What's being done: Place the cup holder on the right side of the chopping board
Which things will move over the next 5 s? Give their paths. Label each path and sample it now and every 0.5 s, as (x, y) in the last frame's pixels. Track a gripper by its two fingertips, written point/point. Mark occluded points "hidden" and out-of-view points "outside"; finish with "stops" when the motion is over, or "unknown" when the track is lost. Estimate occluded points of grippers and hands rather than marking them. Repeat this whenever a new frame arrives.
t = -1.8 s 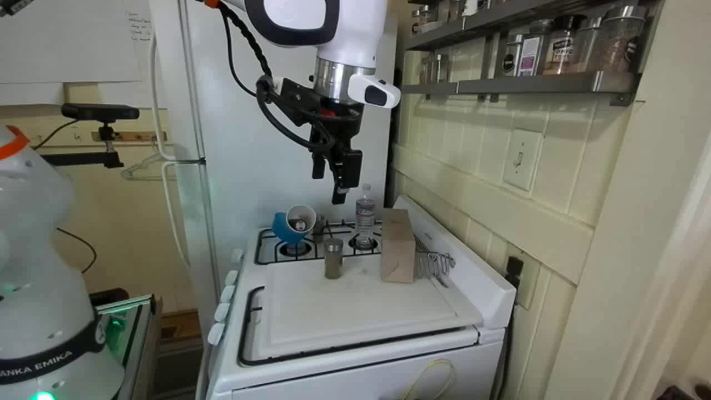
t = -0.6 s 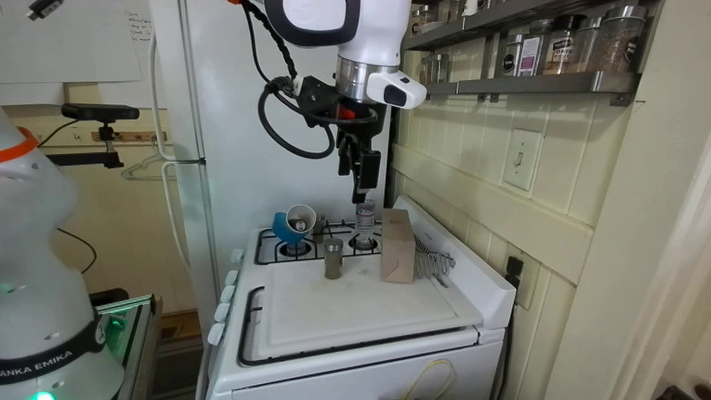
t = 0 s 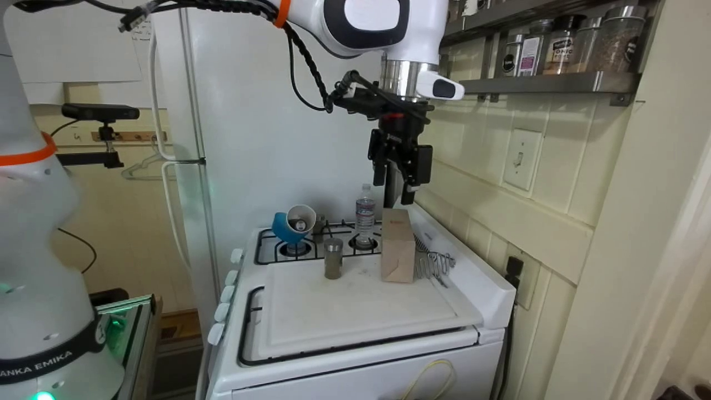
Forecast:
brown cardboard cup holder: (398, 246) (398, 246) (398, 246) (398, 246) (398, 246) (397, 246) (388, 247) (394, 238) (401, 230) (405, 226) (404, 232)
gripper: (406, 205)/(379, 188) (418, 199)/(385, 186) (421, 221)/(393, 201) (424, 224)/(395, 204) (434, 231)/(403, 212) (419, 240)/(391, 219) (400, 247)/(376, 222) (394, 242)/(378, 225) (395, 223)/(391, 219) (401, 208)/(396, 205) (395, 213)/(389, 210)

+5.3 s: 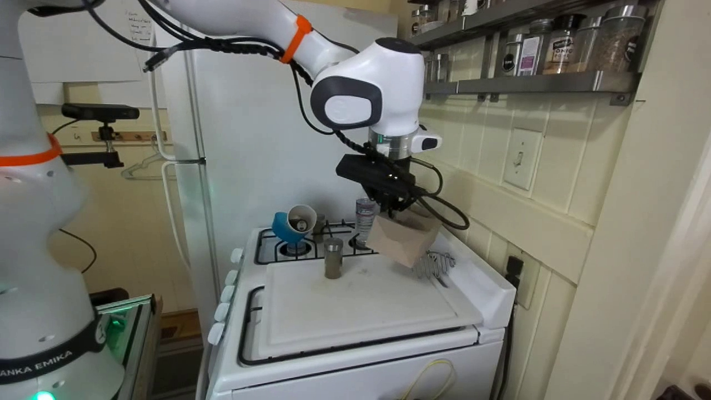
brown cardboard cup holder: (403, 236) (370, 244) (347, 247) (346, 249) (339, 259) (332, 269) (336, 259) (348, 249) (361, 246) (374, 244) (373, 257)
gripper: (389, 220)/(384, 218) (349, 224)/(344, 222) (321, 225)/(318, 222) (320, 226)/(317, 224) (319, 227)/(316, 224) (312, 240)/(311, 237) (313, 234)/(313, 232) (320, 227)/(320, 225) (323, 226)/(323, 224) (347, 223)/(346, 220) (348, 248)/(346, 244)

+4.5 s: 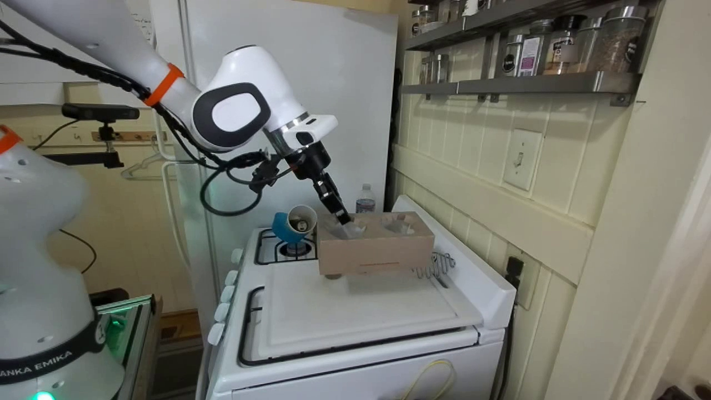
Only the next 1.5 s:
brown cardboard cup holder: (374, 243) (373, 257) (372, 270) (371, 282)
gripper: (346, 222)/(345, 219) (348, 246)/(346, 243) (348, 258)/(347, 254) (347, 256)/(345, 251)

